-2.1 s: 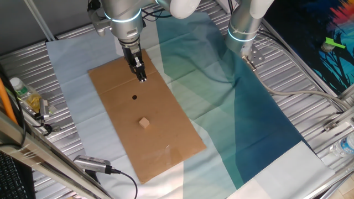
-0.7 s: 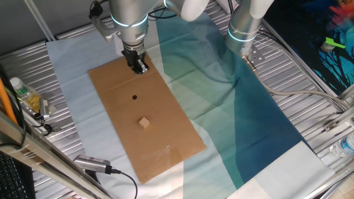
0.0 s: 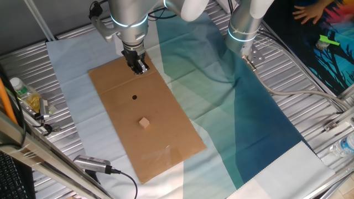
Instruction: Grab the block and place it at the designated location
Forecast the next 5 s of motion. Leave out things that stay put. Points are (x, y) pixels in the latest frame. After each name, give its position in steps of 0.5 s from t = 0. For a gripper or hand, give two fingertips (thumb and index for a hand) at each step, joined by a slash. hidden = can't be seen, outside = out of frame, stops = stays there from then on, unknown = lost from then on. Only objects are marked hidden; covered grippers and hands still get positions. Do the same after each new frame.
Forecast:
green plastic brush: (329, 40) (327, 40) (327, 42) (324, 47) stops
small round clear jar: (322, 44) (321, 44) (319, 44) (311, 46) stops
human hand: (314, 23)/(301, 23) (304, 41)/(294, 43) (293, 49)/(290, 45) (288, 46)/(284, 43) (283, 35)/(274, 32) (277, 24)/(267, 20) (272, 15)/(268, 9) (292, 12)/(280, 8) outside outside outside

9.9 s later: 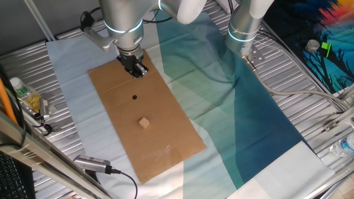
gripper: (135, 78)/(135, 78) (135, 78)/(135, 78) (135, 78)/(135, 78) (135, 78)/(135, 78) (135, 78)/(135, 78) (136, 82)/(133, 80) (135, 92)/(121, 83) (133, 99)/(116, 89) stops

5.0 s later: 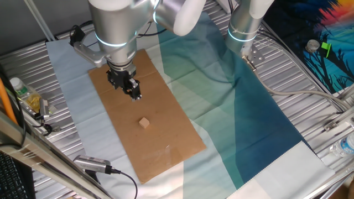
gripper: (133, 99)/(117, 89) (130, 99)/(119, 91) (125, 96)/(124, 95) (125, 96)/(125, 96) (124, 96)/(124, 96) (124, 96)/(124, 96) (126, 96)/(124, 96) (141, 104)/(130, 100) (157, 113)/(135, 104) (156, 118)/(134, 108) (156, 121)/(135, 112)

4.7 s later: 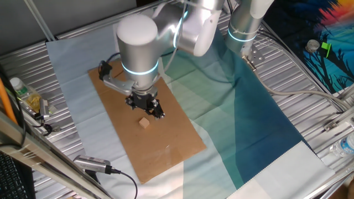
gripper: (156, 120)/(134, 110) (157, 123)/(136, 113) (154, 126)/(138, 118) (153, 127)/(136, 118) (151, 127)/(135, 119) (150, 128)/(134, 119) (148, 127)/(137, 121) (148, 128)/(136, 121) (146, 127)/(138, 123) (145, 127)/(140, 124) (144, 126)/(138, 123)

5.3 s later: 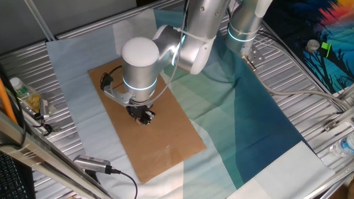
small wooden block: (141, 120) (137, 112) (136, 99) (133, 95) (131, 95) (131, 95) (134, 92) stops
gripper: (143, 125)/(138, 122) (139, 117)/(134, 114) (138, 105)/(132, 103) (134, 100)/(128, 98) (133, 100)/(127, 98) (133, 99)/(127, 97) (137, 96)/(132, 94) stops

